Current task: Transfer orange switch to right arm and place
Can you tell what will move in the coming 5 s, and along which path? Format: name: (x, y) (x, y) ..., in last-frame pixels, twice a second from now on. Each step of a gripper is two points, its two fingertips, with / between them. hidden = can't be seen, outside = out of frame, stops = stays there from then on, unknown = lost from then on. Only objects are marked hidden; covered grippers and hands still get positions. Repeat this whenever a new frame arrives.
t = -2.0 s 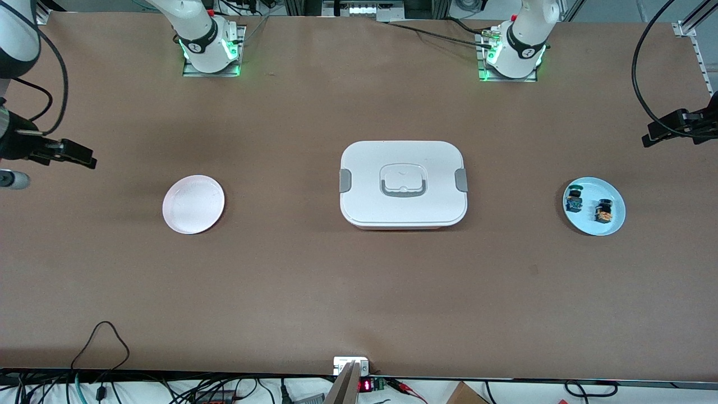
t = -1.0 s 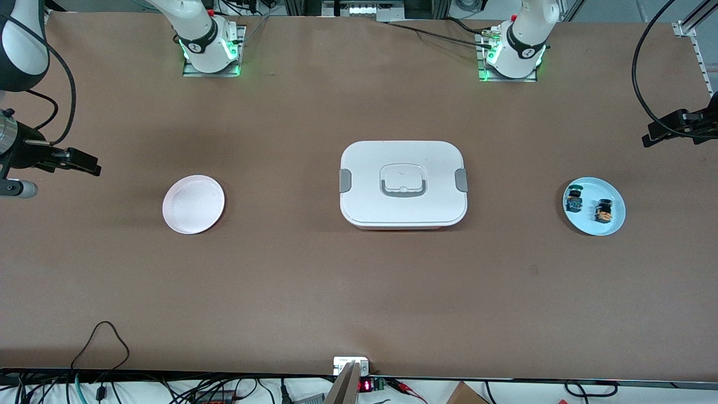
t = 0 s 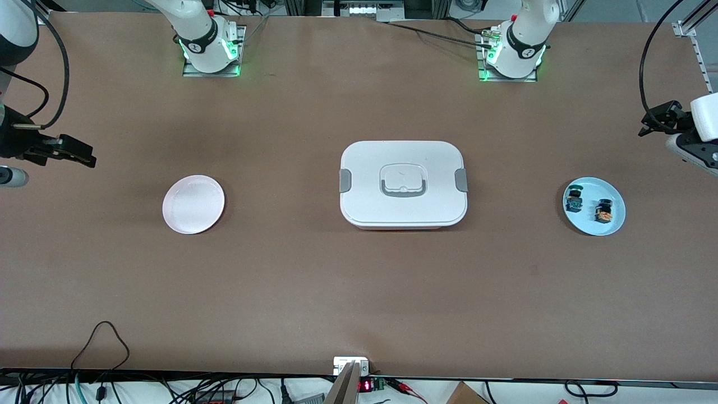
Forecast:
robot's left gripper: (643, 133)/(683, 157) (640, 146)/(659, 181) (627, 170)/(632, 203) (613, 185)/(609, 213) (610, 187)/(607, 214) (608, 190)/(605, 217) (611, 194)/(609, 221) (610, 197)/(609, 224) (610, 201)/(608, 228) (606, 201)/(604, 227) (605, 206)/(603, 225)
robot's right gripper: (48, 161)/(93, 163) (61, 172)/(106, 173) stops

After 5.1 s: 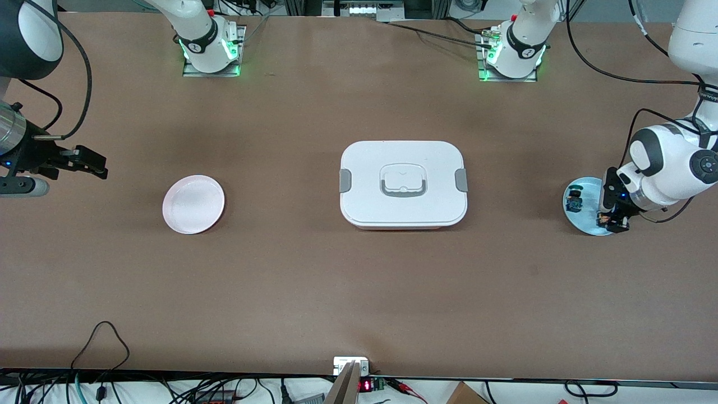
orange switch: (605, 212) (616, 214) (552, 193) (462, 170) (396, 149) (390, 143) (393, 144) stops
robot's left gripper: (606, 207)/(603, 226) (614, 206)/(614, 227) (553, 181)/(549, 207) (458, 151)/(449, 179) (391, 130)/(382, 161) (393, 129)/(385, 160) (395, 128)/(387, 160) stops
robot's right gripper: (59, 175)/(103, 175) (59, 175)/(103, 175) (58, 175)/(103, 175) (58, 175)/(102, 175) (99, 173)/(134, 168) (175, 164)/(189, 154) (238, 171)/(236, 164) (316, 164)/(320, 156) (357, 159)/(360, 153) (379, 158)/(385, 152) (394, 154)/(402, 148)

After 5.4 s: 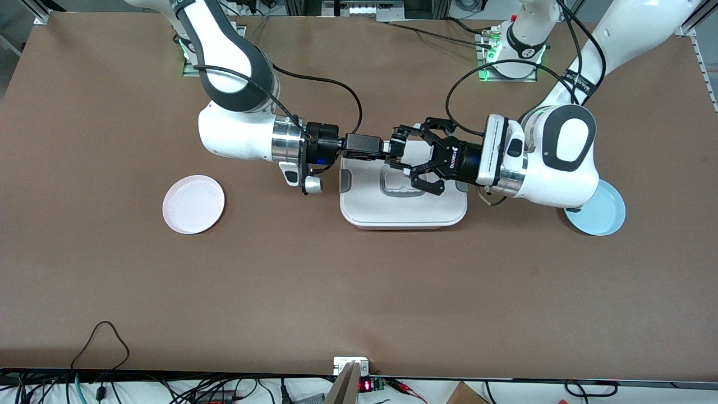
orange switch: (397, 145) (396, 145) (395, 146) (386, 150) (349, 164) (277, 173) (247, 172) (213, 180) (189, 189) (191, 192) (193, 196)
robot's left gripper: (398, 131)/(391, 162) (398, 130)/(391, 161) (407, 127)/(398, 169) (498, 156)/(497, 198) (548, 155)/(546, 193) (545, 165)/(536, 201) (579, 198)/(593, 240) (630, 182)/(671, 219) (640, 158)/(682, 177) (611, 149)/(656, 150) (593, 148)/(639, 149)
robot's right gripper: (395, 155)/(402, 150) (401, 153)/(405, 150) (401, 152)/(405, 149) (394, 159)/(398, 155) (354, 173)/(356, 168) (284, 181)/(285, 176) (251, 179)/(257, 173) (214, 187)/(223, 179) (186, 204)/(195, 192) (178, 214)/(185, 201) (185, 213)/(190, 201)

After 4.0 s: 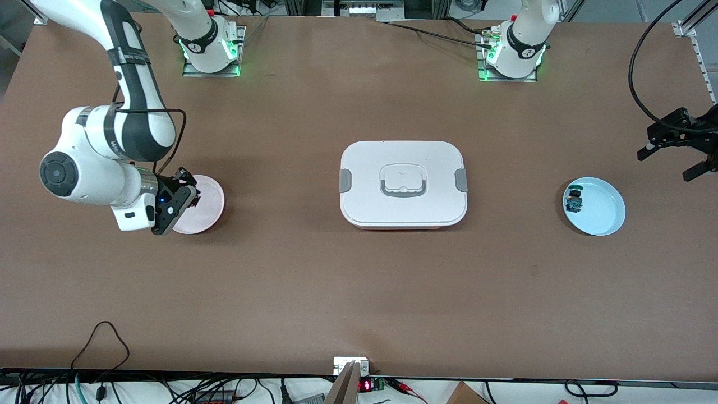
robot's left gripper: (640, 159)/(682, 178) (611, 149)/(657, 150) (593, 148)/(639, 149) (595, 154)/(641, 155) (612, 153)/(659, 153) (605, 147)/(652, 147) (608, 146)/(655, 146) (608, 146)/(655, 146) (601, 139)/(648, 140) (602, 127)/(650, 129) (595, 126)/(643, 128)
robot's right gripper: (187, 204)/(195, 192) (178, 214)/(185, 201) (185, 214)/(190, 201) (192, 211)/(196, 199) (196, 209)/(200, 197) (196, 210)/(202, 194) (184, 223)/(195, 196) (148, 229)/(168, 199) (134, 210)/(169, 187) (131, 175)/(168, 169) (76, 163)/(116, 163)

